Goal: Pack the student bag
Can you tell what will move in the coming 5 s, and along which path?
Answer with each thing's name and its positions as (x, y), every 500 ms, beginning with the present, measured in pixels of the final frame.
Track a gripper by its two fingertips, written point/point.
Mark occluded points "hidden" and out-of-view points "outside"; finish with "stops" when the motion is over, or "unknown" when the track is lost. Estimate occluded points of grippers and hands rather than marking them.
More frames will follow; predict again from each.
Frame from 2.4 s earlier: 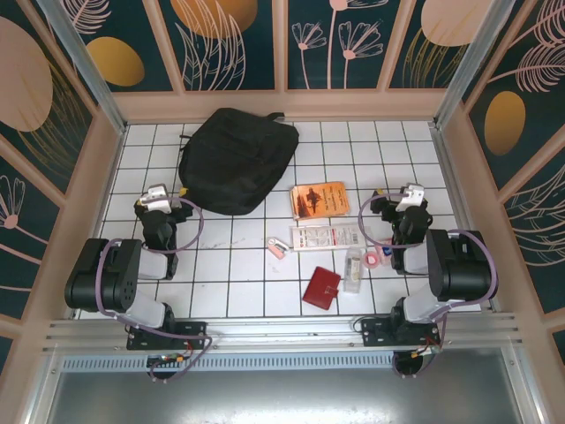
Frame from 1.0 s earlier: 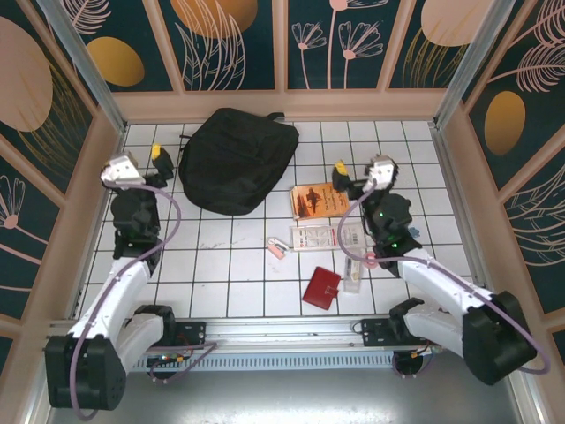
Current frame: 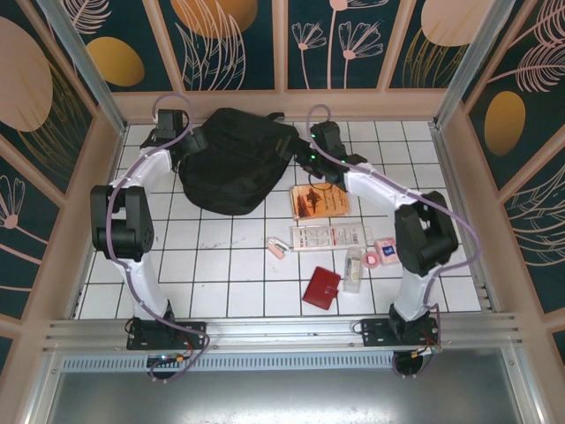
black backpack: (237, 161) (238, 163) (232, 172) (226, 181) (221, 188) (221, 188) (221, 188) (221, 188) (225, 186) (243, 186) (263, 187)
orange book: (320, 201) (320, 201) (320, 201) (320, 201) (320, 201) (320, 201) (320, 201) (320, 201) (320, 201) (334, 203) (352, 205)
robot's left gripper: (170, 150)/(197, 139) (183, 169)/(203, 159) (187, 207)/(202, 193) (192, 222)/(210, 203) (152, 205)/(176, 182) (160, 208)/(180, 190) (173, 212)/(185, 201) (184, 211)/(185, 210) (189, 217)/(190, 216) (216, 207)/(217, 206) (227, 209)/(240, 196)
robot's right gripper: (283, 149)/(306, 162) (271, 148)/(291, 163) (251, 148)/(270, 157) (238, 160)/(262, 165) (271, 165)/(295, 167) (265, 187)/(285, 190) (270, 186)/(288, 186) (261, 203)/(273, 206) (258, 184)/(277, 189) (296, 154)/(320, 160) (289, 170)/(309, 172)

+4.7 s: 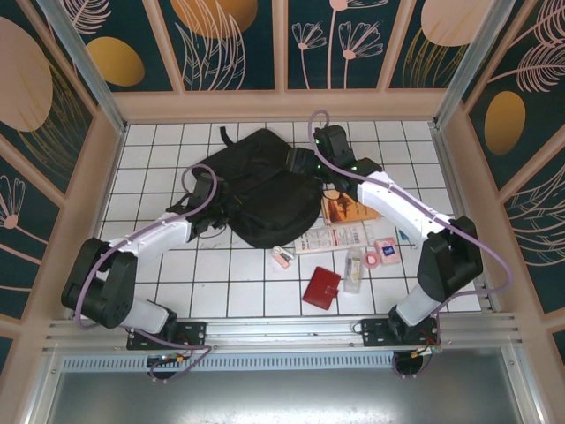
robot's left gripper: (232, 209)/(236, 205) (218, 198)/(231, 185) (199, 205)/(210, 192) (198, 211)/(209, 199) (198, 214)/(210, 202) (198, 218)/(210, 205) (198, 219)/(210, 206) (198, 219)/(209, 206) (200, 217)/(211, 204) (209, 219)/(219, 206) (222, 206)/(228, 194)
robot's right gripper: (293, 159)/(317, 164) (279, 176)/(295, 176) (237, 203)/(248, 200) (239, 210)/(246, 208) (237, 215)/(245, 213) (236, 215)/(244, 212) (238, 222)/(246, 219) (239, 218)/(243, 217) (238, 220)/(245, 218) (242, 222)/(243, 221) (238, 220)/(238, 220)

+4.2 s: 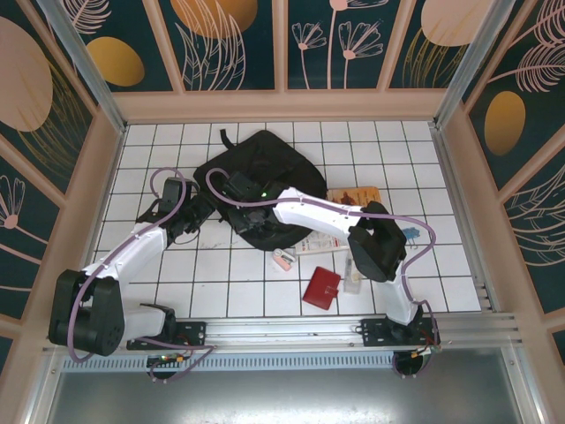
robot's left gripper: (200, 217)/(211, 204) (216, 216)/(224, 203) (223, 206)/(228, 195) (223, 203)/(228, 191) (234, 206)/(239, 194) (235, 200)/(235, 199) (225, 199)/(226, 198) stops
robot's right gripper: (242, 221)/(244, 221) (240, 221)/(241, 221) (240, 219)/(240, 219) (242, 218)/(243, 218) (242, 218)/(243, 217) (250, 221)/(251, 221) (265, 224)/(265, 224) (245, 224)/(258, 220) (238, 221)/(251, 217) (244, 219)/(245, 219) (252, 221)/(253, 220)

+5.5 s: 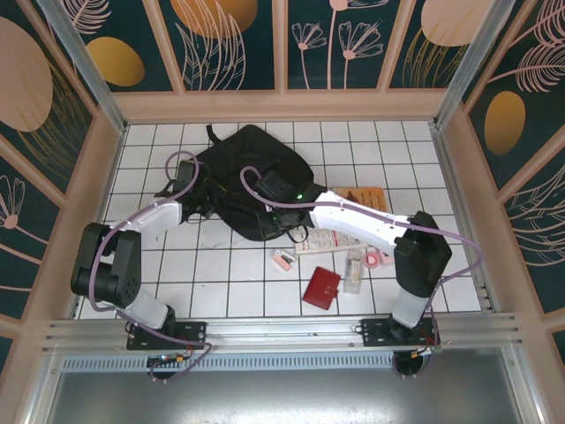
black backpack: (253, 181) (254, 180) (246, 179) (237, 177) stops
robot's left gripper: (219, 196)/(220, 195) (206, 185)/(223, 169) (186, 185)/(200, 170) (204, 220)/(212, 207) (209, 218)/(214, 210) (209, 213)/(209, 212) (207, 213)/(207, 212) (207, 213)/(208, 212) (210, 211)/(210, 211) (206, 212)/(206, 212) (206, 215)/(206, 215)
robot's right gripper: (269, 226)/(270, 226) (268, 226)/(269, 226) (229, 213)/(230, 213) (221, 218)/(222, 218) (220, 218)/(221, 218) (226, 225)/(227, 225) (238, 222)/(238, 221) (248, 219)/(248, 218) (251, 215)/(252, 215) (234, 221)/(235, 221) (249, 223)/(249, 223)

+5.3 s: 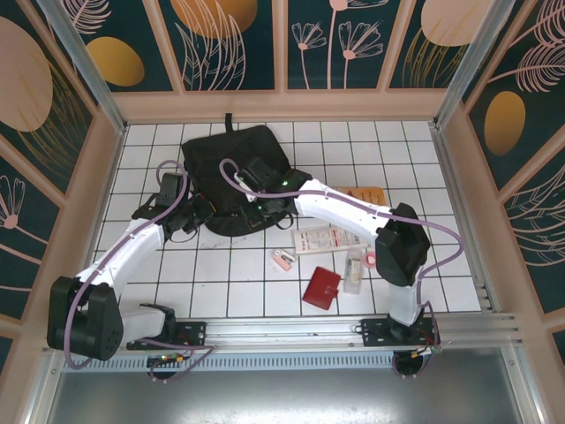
black backpack: (237, 179) (234, 180) (234, 180) (234, 180) (237, 182) (246, 188) (265, 178) (265, 172) (268, 169) stops
robot's left gripper: (208, 212)/(209, 211) (205, 212)/(206, 212) (201, 214)/(202, 214) (198, 213)/(199, 213) (187, 208)/(206, 198) (202, 188)/(220, 179) (198, 147)/(216, 137) (199, 197)/(211, 184) (212, 197)/(220, 187) (220, 194)/(220, 194) (215, 195)/(215, 194)
robot's right gripper: (250, 216)/(251, 216) (235, 211)/(236, 211) (256, 216)/(257, 216) (289, 205)/(290, 204) (294, 205)/(294, 204) (280, 222)/(280, 222) (236, 220)/(237, 220) (234, 202)/(235, 202) (228, 202)/(229, 202) (233, 204)/(233, 204) (250, 198)/(250, 198)

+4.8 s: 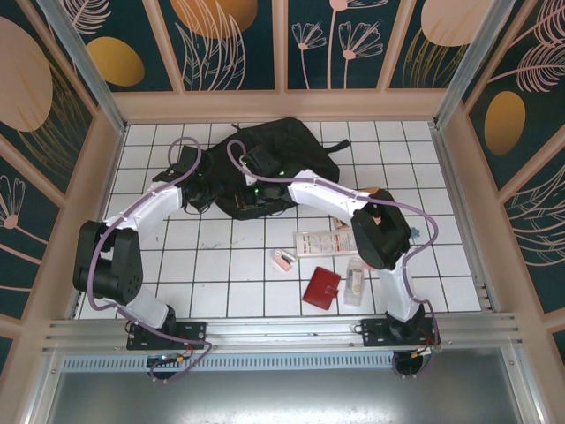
black backpack: (269, 168) (267, 168) (266, 169) (265, 170) (264, 170) (264, 170) (265, 170) (267, 169) (261, 171) (239, 186) (239, 186)
robot's left gripper: (216, 194)/(216, 194) (213, 195)/(213, 195) (208, 194)/(209, 194) (190, 175)/(204, 161) (201, 176)/(214, 164) (206, 183)/(217, 171) (212, 185)/(222, 175) (223, 179)/(224, 179) (222, 161)/(223, 161) (210, 162)/(211, 162) (208, 160)/(208, 160)
robot's right gripper: (241, 202)/(242, 202) (258, 201)/(259, 201) (288, 198)/(289, 198) (292, 198)/(293, 198) (291, 198)/(292, 198) (292, 199)/(292, 199) (291, 199)/(291, 199) (291, 200)/(291, 200) (292, 194)/(313, 191) (289, 171)/(309, 169) (237, 197)/(254, 181)

